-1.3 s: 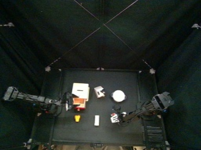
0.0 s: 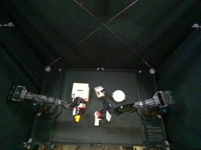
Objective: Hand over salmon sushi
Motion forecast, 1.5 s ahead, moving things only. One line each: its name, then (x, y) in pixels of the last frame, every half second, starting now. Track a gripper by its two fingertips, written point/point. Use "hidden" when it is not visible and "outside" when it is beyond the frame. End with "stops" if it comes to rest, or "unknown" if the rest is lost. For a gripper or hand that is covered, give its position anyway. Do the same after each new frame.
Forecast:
salmon sushi: (99, 114) (97, 113) (95, 113) (95, 113)
robot's left gripper: (88, 105)/(87, 113) (92, 108)/(91, 116) (94, 110)/(92, 117) (94, 110)/(92, 117)

